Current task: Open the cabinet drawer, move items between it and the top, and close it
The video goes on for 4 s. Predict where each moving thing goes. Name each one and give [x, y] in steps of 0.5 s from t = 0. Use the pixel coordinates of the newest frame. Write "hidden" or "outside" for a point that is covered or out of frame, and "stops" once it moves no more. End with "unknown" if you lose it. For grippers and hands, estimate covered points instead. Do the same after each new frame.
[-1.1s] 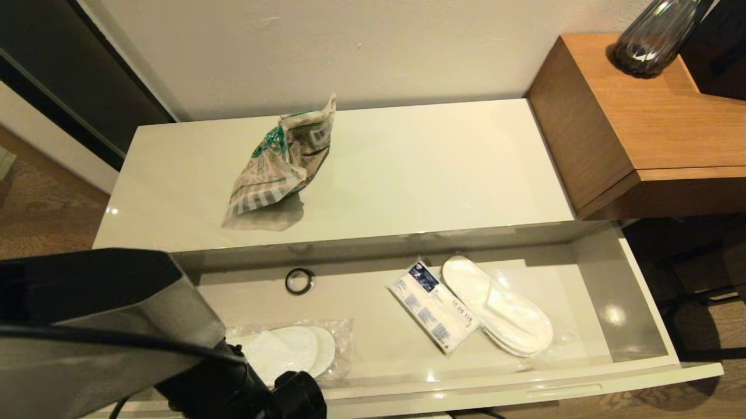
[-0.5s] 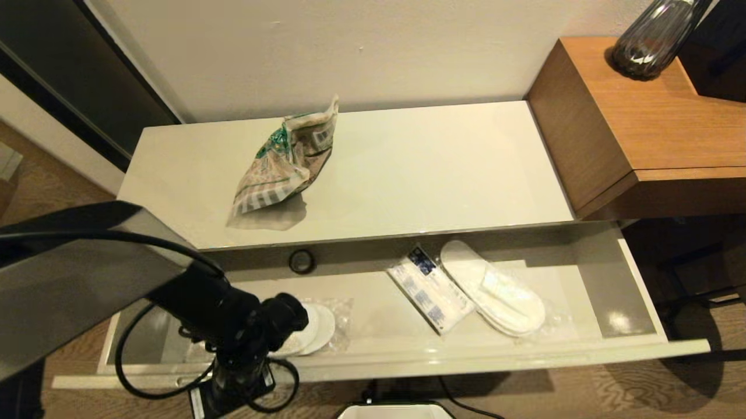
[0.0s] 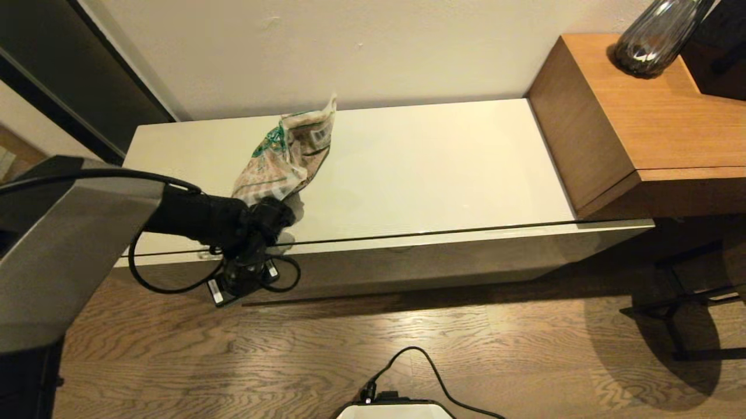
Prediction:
robot's left gripper: [243, 285] [260, 295] [196, 342] [20, 416] outside outside outside outside outside

